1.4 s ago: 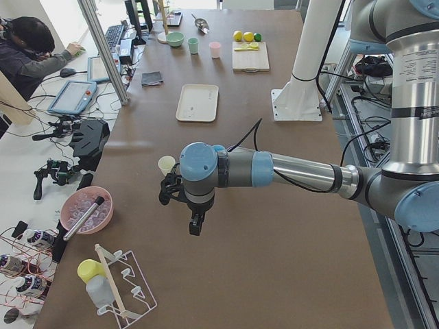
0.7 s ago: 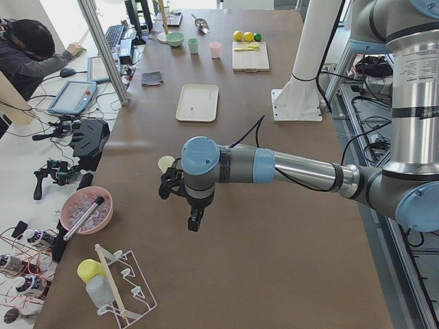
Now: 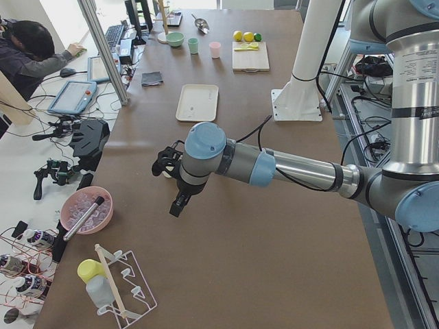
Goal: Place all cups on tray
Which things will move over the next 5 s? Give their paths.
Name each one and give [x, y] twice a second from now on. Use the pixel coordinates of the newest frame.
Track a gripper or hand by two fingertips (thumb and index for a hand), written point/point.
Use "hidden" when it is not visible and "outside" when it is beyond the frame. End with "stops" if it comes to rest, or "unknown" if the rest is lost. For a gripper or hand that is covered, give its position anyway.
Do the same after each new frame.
cream cup: [167, 167] [167, 167] [167, 167] [167, 167] [167, 167] [167, 167] [170, 161] [176, 139] [182, 117] [185, 108] [185, 108]
human hand on the left: [80, 51]/[86, 49] [77, 52]/[82, 48] [74, 52]/[78, 48] [66, 57]/[70, 53] [46, 72]/[52, 72] [33, 81]/[40, 83] [32, 79]/[38, 82] [28, 73]/[34, 76] [24, 68]/[29, 71] [22, 64]/[26, 69] [22, 63]/[26, 68]
robot's left gripper: [172, 210]/[187, 188] [156, 207]/[173, 186] [154, 194]/[168, 173] [157, 174]/[164, 155] [157, 177]/[164, 159] [159, 181]/[166, 166] [166, 176]/[168, 170] [164, 158]/[164, 158] [178, 122]/[178, 122] [185, 110]/[185, 110] [186, 111]/[187, 108]
robot's right gripper: outside outside [209, 0]/outside [198, 20]/[200, 15] [197, 28]/[199, 22] stops

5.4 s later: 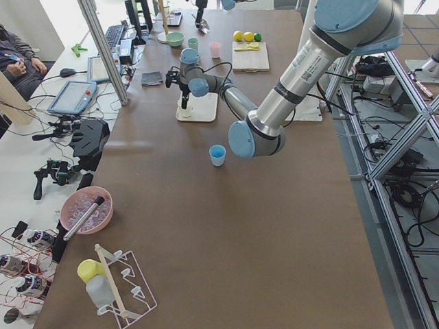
blue cup: [217, 156] [217, 156] [217, 156] [217, 156] [217, 156] [217, 154] [214, 137] [212, 120] [209, 109] stops
robot's left gripper: [184, 109]/[187, 96] [187, 121]/[191, 107] [200, 149]/[207, 135] [204, 166]/[212, 152] [207, 166]/[213, 155] [212, 165]/[216, 157] [215, 158]/[215, 158] [208, 132]/[208, 132] [206, 112]/[206, 111] [205, 111]/[206, 110] [201, 111]/[204, 104]

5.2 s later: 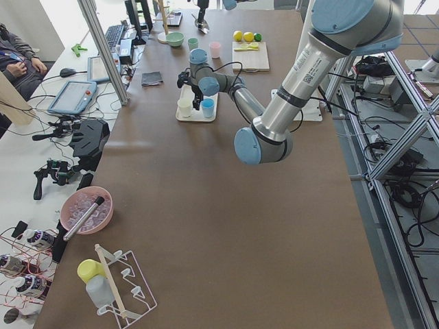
pink cup: [215, 50] [215, 50] [215, 50] [213, 53] [210, 55] [208, 58] [207, 72] [206, 82] stops
robot's left gripper: [195, 110]/[198, 101] [174, 119]/[181, 106] [169, 124]/[178, 111] [169, 124]/[178, 111] [169, 124]/[178, 111] [170, 124]/[179, 111] [170, 124]/[179, 111] [171, 124]/[180, 111] [173, 124]/[181, 111] [174, 127]/[183, 113] [175, 127]/[184, 114]
robot's right gripper: [201, 28]/[203, 22] [211, 35]/[213, 29] [215, 45]/[217, 39] [215, 47]/[216, 44] [214, 47]/[214, 47] [208, 57]/[208, 57] [207, 73]/[207, 73] [207, 82]/[209, 79] [196, 70]/[201, 63] [185, 43]/[186, 36] [191, 37]/[191, 31]

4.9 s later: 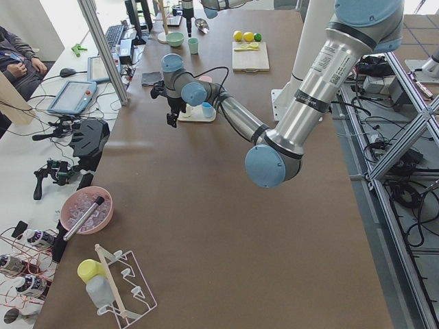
green cup: [193, 46] [193, 46] [193, 46] [193, 47] hidden hidden hidden [192, 84] stops
robot's left gripper: [175, 127]/[184, 114] [175, 127]/[184, 114] [175, 127]/[184, 114] [176, 127]/[184, 114] [176, 127]/[185, 114] [177, 127]/[186, 114] [178, 127]/[186, 114] [178, 128]/[186, 115] [175, 133]/[183, 119] [172, 134]/[180, 120] [175, 145]/[182, 130]
robot's right gripper: [190, 37]/[190, 30] [194, 41]/[193, 34] [195, 46]/[195, 42] [193, 45]/[193, 45] [191, 60]/[191, 60] [194, 77]/[194, 77] [192, 78]/[194, 76] [184, 64]/[188, 56] [194, 28]/[194, 21] [219, 12]/[219, 6] [231, 11]/[231, 5]

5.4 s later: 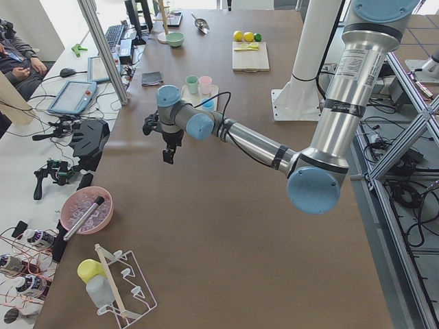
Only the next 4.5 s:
robot's left gripper: [168, 174]/[177, 157] [174, 223]/[185, 202] [197, 247]/[205, 223] [199, 248]/[207, 224] [196, 246]/[204, 223] [196, 246]/[204, 222] [195, 244]/[204, 221] stops

